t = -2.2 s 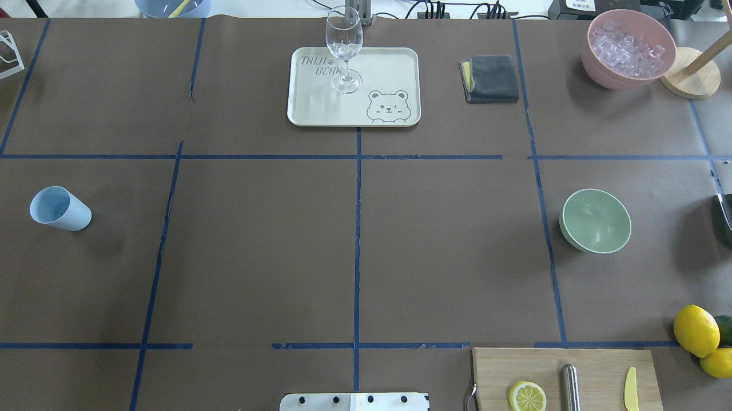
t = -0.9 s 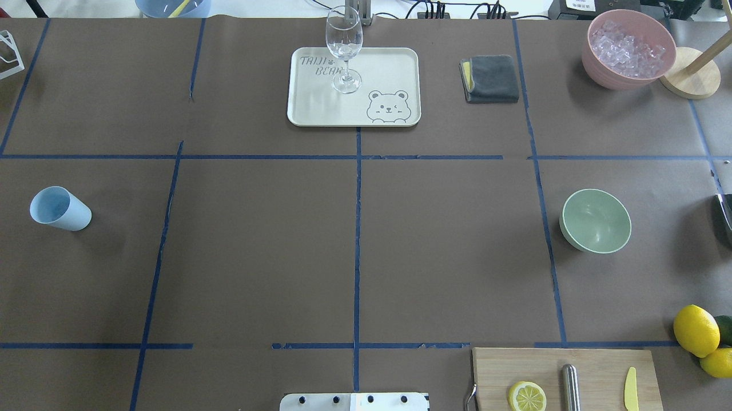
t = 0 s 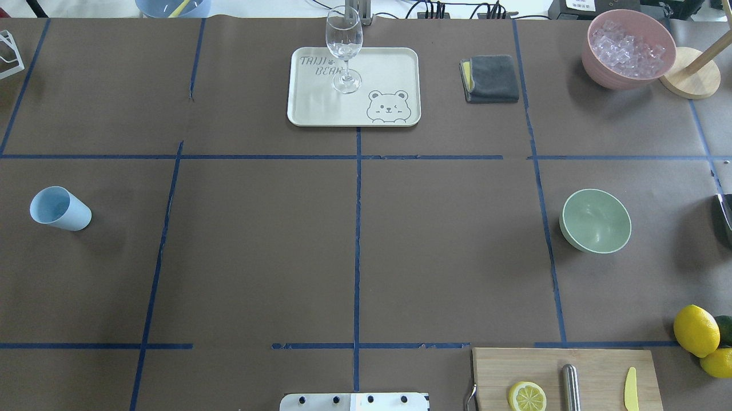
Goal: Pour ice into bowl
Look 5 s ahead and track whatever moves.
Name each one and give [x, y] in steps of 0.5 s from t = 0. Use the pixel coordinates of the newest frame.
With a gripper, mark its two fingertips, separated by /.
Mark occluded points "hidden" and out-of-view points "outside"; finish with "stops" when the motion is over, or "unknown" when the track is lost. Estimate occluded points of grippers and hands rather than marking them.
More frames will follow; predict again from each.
green bowl: [596, 221] [596, 221] [596, 221] [592, 222] [583, 225] [495, 208] [377, 198] [288, 208] [253, 220] stops
robot's right gripper: outside [665, 194]/[694, 179] [615, 217]/[647, 203] [603, 226]/[625, 217] [602, 218]/[603, 217] [530, 193]/[532, 192] [411, 196]/[413, 195] [314, 208]/[316, 208] [285, 220]/[287, 221] [271, 200]/[301, 201] [337, 146]/[382, 142]

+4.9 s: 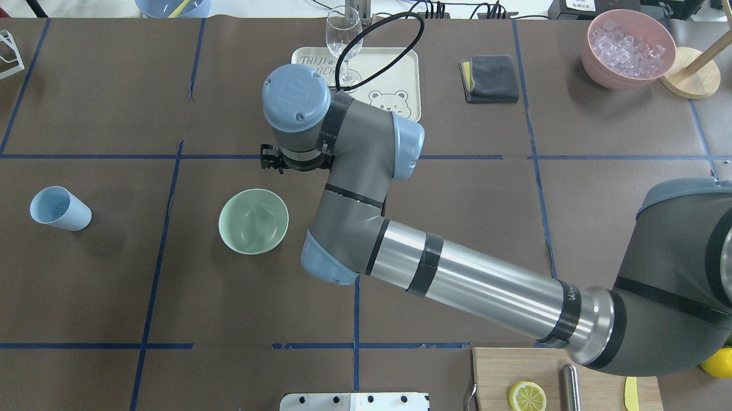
robot's left gripper: outside outside outside outside outside outside outside/[37, 197] [1, 215]/[47, 218] [29, 219]/[73, 221] [47, 218]/[90, 221] [39, 207]/[82, 207]
robot's right gripper: [320, 152]/[365, 149] [486, 125]/[527, 112] [676, 122]/[710, 98] outside outside outside outside stops

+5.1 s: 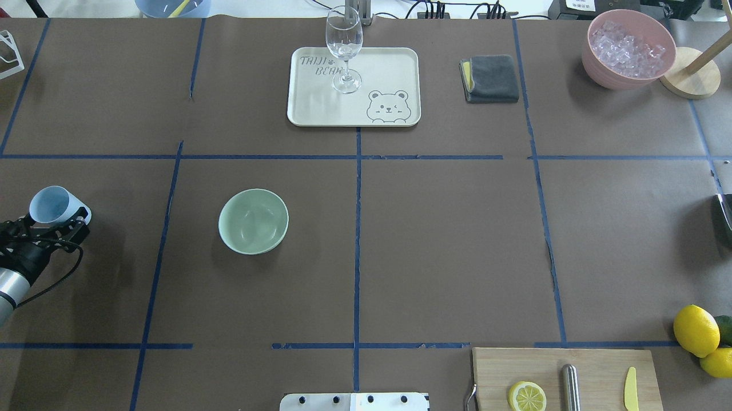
light blue cup: [61, 209] [61, 206] [63, 201] [74, 194] [113, 186] [151, 182] [169, 181] [183, 180] [205, 179] [225, 179] [223, 177]
clear ice cubes: hidden hidden hidden hidden [130, 188] [148, 186] [164, 183] [177, 181] [184, 180] hidden hidden
robot's left gripper: [38, 206]/[82, 206] [47, 204]/[89, 204] [59, 201]/[90, 201] [80, 188]/[111, 193] [115, 170]/[149, 186] [145, 165]/[174, 187] [171, 162]/[196, 186] [181, 156]/[197, 181] [214, 155]/[224, 180] [224, 155]/[225, 178] [228, 155]/[223, 176]

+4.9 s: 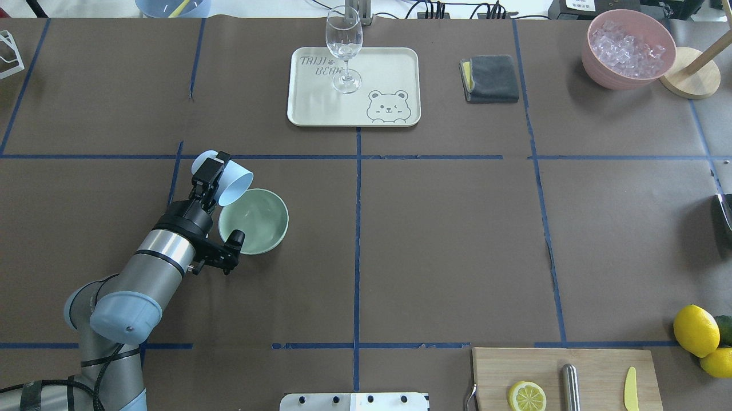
light blue cup: [223, 177] [223, 176] [223, 176] [221, 175] [214, 169] [213, 168] [218, 170] [238, 185] [222, 187] [165, 188] [109, 188]
clear ice cubes: hidden [242, 195] [255, 217] [257, 229] stops
robot's left gripper: [228, 155]/[223, 177] [230, 154]/[222, 175] [230, 154]/[222, 174] [229, 154]/[220, 173] [225, 149]/[211, 165] [224, 148]/[209, 164] [225, 145]/[220, 165] [234, 158]/[251, 186] [224, 167]/[249, 193] [198, 171]/[228, 185] [120, 181]/[150, 188]

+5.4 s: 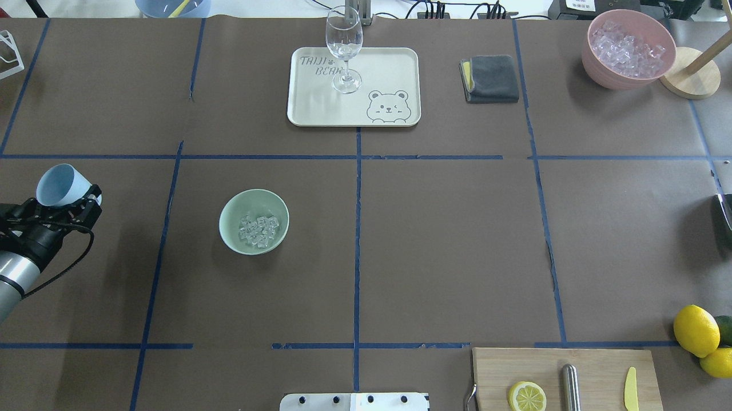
light blue cup: [67, 188] [51, 190] [42, 193] [47, 199] [52, 204] [55, 208] [61, 211] stops
robot's left gripper: [70, 186]/[101, 187] [42, 186]/[75, 186] [39, 190]/[72, 190] [41, 194]/[74, 194] [50, 201]/[82, 201] [51, 203]/[85, 204] [44, 201]/[89, 202] [33, 191]/[79, 198] [14, 163]/[61, 177] outside outside

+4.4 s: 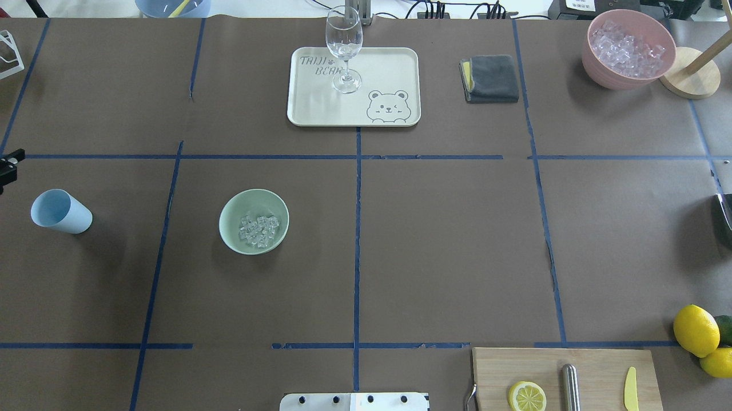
green bowl: [254, 221] [254, 221] [254, 221] [254, 221] [254, 221] [254, 221] [254, 221] [253, 221] [252, 221] [251, 220] [260, 193]
clear ice cubes: [258, 231] [258, 231] [258, 231] [258, 231] [258, 231] [258, 231] [258, 231] [258, 230] [257, 230] [256, 229] [263, 202]
robot's left gripper: outside/[22, 152] outside outside outside outside outside outside outside outside outside outside
robot's right gripper: outside outside outside [599, 120]/[632, 107] [449, 145]/[491, 138] [336, 175]/[384, 172] [281, 193]/[323, 192] [277, 208]/[314, 207] [275, 217]/[300, 216] [280, 218]/[289, 218] [279, 203]/[281, 203]

